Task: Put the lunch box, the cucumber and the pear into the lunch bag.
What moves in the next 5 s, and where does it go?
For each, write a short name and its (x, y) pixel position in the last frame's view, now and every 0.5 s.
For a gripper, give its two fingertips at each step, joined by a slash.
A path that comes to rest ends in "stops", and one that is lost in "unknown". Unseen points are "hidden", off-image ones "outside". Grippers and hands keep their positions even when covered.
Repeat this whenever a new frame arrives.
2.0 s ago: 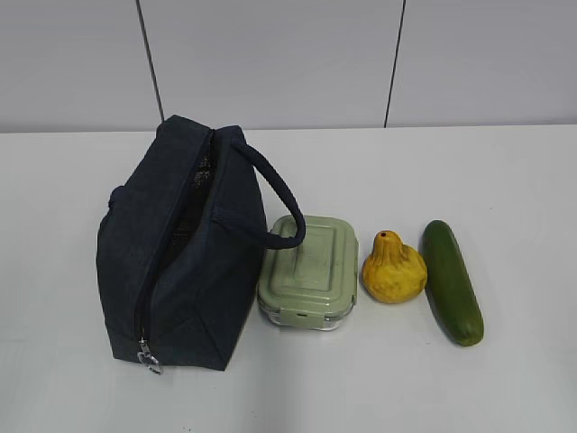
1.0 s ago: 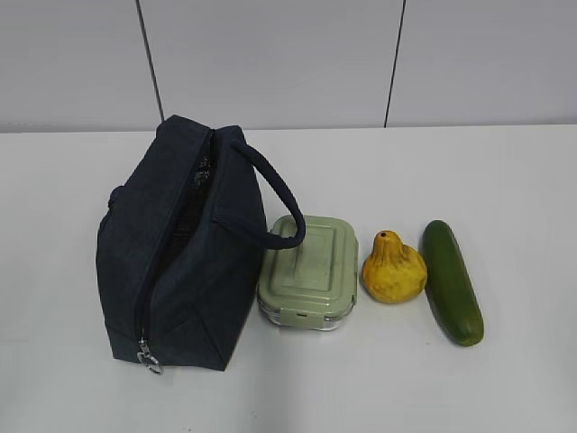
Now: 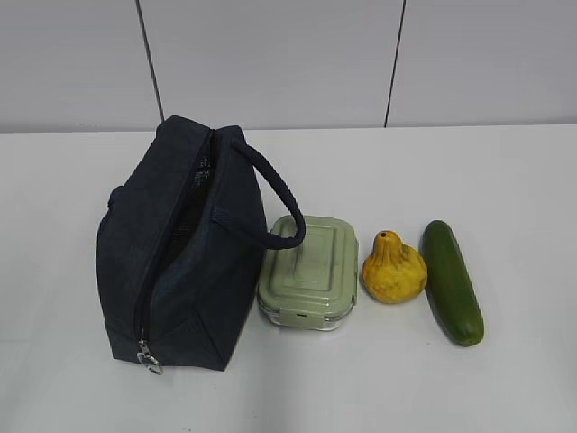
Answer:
green cucumber: (453, 282) (453, 282) (453, 282) (453, 282) (453, 282) (453, 282) (453, 282) (453, 282) (457, 273) (466, 255) (472, 214)
robot's left gripper: outside outside outside outside/(12, 153) (24, 166)/(46, 166) (26, 155)/(48, 156) (26, 153)/(48, 154) (26, 149)/(48, 150) (26, 147)/(48, 149) (28, 159)/(57, 162) (68, 185)/(96, 188)
robot's right gripper: outside outside outside (560, 303)/outside (493, 280)/(537, 282) (453, 298)/(494, 294) (443, 304)/(484, 299) (437, 314)/(477, 309) (441, 324)/(472, 320) (456, 302)/(487, 296) (458, 258)/(490, 254)

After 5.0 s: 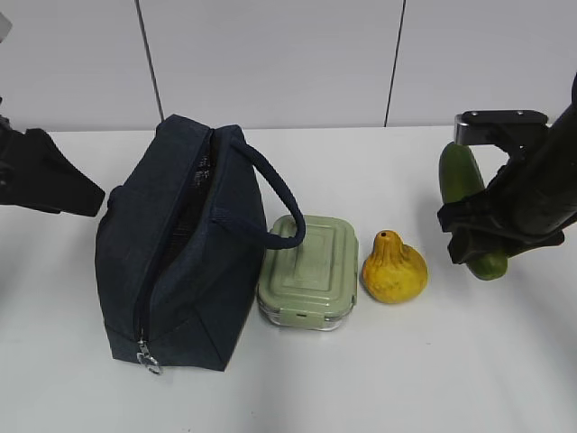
navy lunch bag: (185, 247) (185, 247) (182, 244) (182, 244) (184, 244) (186, 243) (192, 240) (189, 235) stops
green cucumber: (472, 210) (471, 204) (385, 158) (221, 82) (177, 112) (200, 187) (223, 217) (195, 230) (190, 241) (188, 247) (188, 247)
yellow pear: (394, 270) (394, 270) (394, 270) (394, 270) (395, 270) (397, 270) (404, 276) stops
green-lidded lunch box: (308, 272) (308, 272) (308, 272) (308, 272) (310, 272) (315, 273) (322, 274) stops
robot's left gripper: (71, 187)/(98, 190) (127, 214)/(147, 220) (137, 212)/(137, 212) (137, 211)/(137, 211) (138, 207)/(138, 207) stops
robot's right gripper: (458, 257)/(491, 252) (459, 250)/(491, 246) (362, 210)/(391, 211) (193, 127)/(230, 134) (135, 160)/(174, 168) (183, 240)/(218, 238) (215, 264)/(250, 258) (181, 215)/(229, 206) (266, 158)/(313, 138) (372, 226)/(412, 202) (381, 261)/(419, 241)

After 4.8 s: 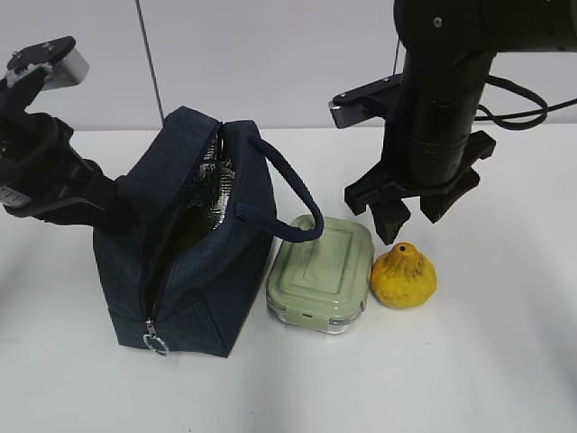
yellow pear: (404, 276) (404, 276) (407, 264) (316, 145) (235, 144) (212, 216) (207, 225) stops
robot's right gripper: (388, 237)/(427, 217) (382, 268)/(418, 248) (405, 250)/(416, 242) (352, 106)/(366, 102) (205, 111)/(219, 107) (223, 204)/(234, 197) (204, 215)/(236, 198) (270, 127)/(309, 122) (346, 250)/(377, 264) (341, 265)/(369, 282) (336, 267)/(364, 284)

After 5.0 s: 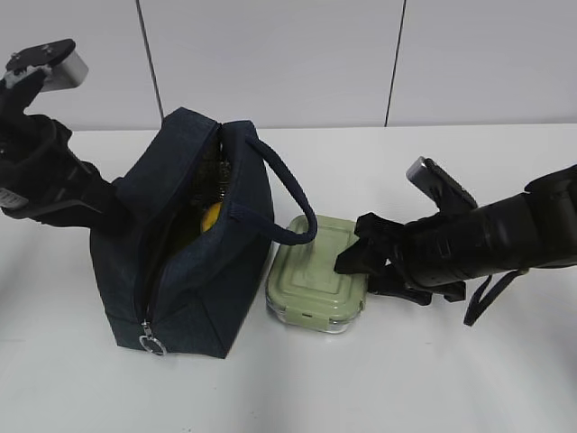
green-lidded lunch box: (319, 274) (302, 276) (300, 277) (298, 277) (301, 278) (317, 275) (337, 262) (366, 207) (364, 132) (286, 73) (229, 86)
robot's right gripper: (335, 269)/(362, 286) (319, 274)/(345, 292) (316, 276)/(343, 293) (318, 276)/(338, 289) (318, 275)/(338, 288) (340, 267)/(358, 281) (359, 254)/(375, 269) (402, 207)/(416, 223) (395, 128)/(405, 148) (313, 71)/(328, 92) (225, 63)/(248, 81)

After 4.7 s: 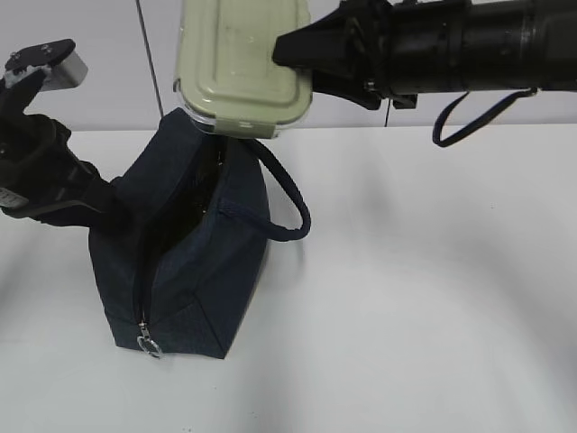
navy lunch bag: (181, 236) (183, 237) (185, 238) (195, 238) (200, 238) (195, 235) stops
green-lidded lunch box: (243, 60) (221, 100) (198, 141) (237, 210) (252, 210) (219, 197) (213, 211) (204, 223) (194, 231) stops
robot's right gripper: (275, 51)/(293, 71) (217, 79)/(240, 96) (224, 133)/(247, 143) (260, 196)/(284, 198) (270, 191)/(295, 196) (231, 180)/(256, 187) (225, 203)/(250, 210) (219, 200)/(248, 206) (201, 182)/(235, 189) (230, 153)/(266, 156) (252, 197)/(288, 199)

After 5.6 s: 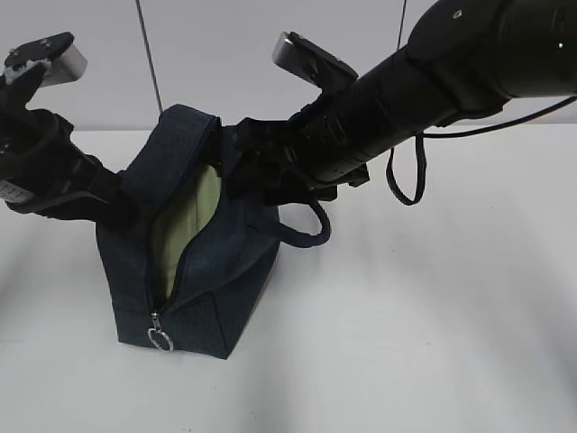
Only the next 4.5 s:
navy lunch bag: (189, 235) (190, 234) (200, 231) (222, 231) (234, 236) stops
green-lidded lunch box: (191, 235) (194, 237) (208, 243) (229, 245) (236, 245) stops
robot's left gripper: (140, 199)/(140, 199) (140, 199)/(140, 199) (151, 191)/(151, 191) (167, 188)/(169, 188) (142, 155)/(168, 161) (63, 116)/(96, 127) (42, 137)/(74, 148) (43, 142)/(74, 155) (54, 150)/(83, 171) (32, 161)/(60, 177)
robot's right gripper: (229, 192)/(265, 200) (252, 207)/(253, 207) (274, 210)/(275, 210) (286, 207)/(290, 208) (268, 176)/(311, 179) (317, 179)/(356, 172) (385, 229)/(422, 213) (403, 210)/(442, 197) (399, 219)/(437, 201) (397, 226)/(435, 207)

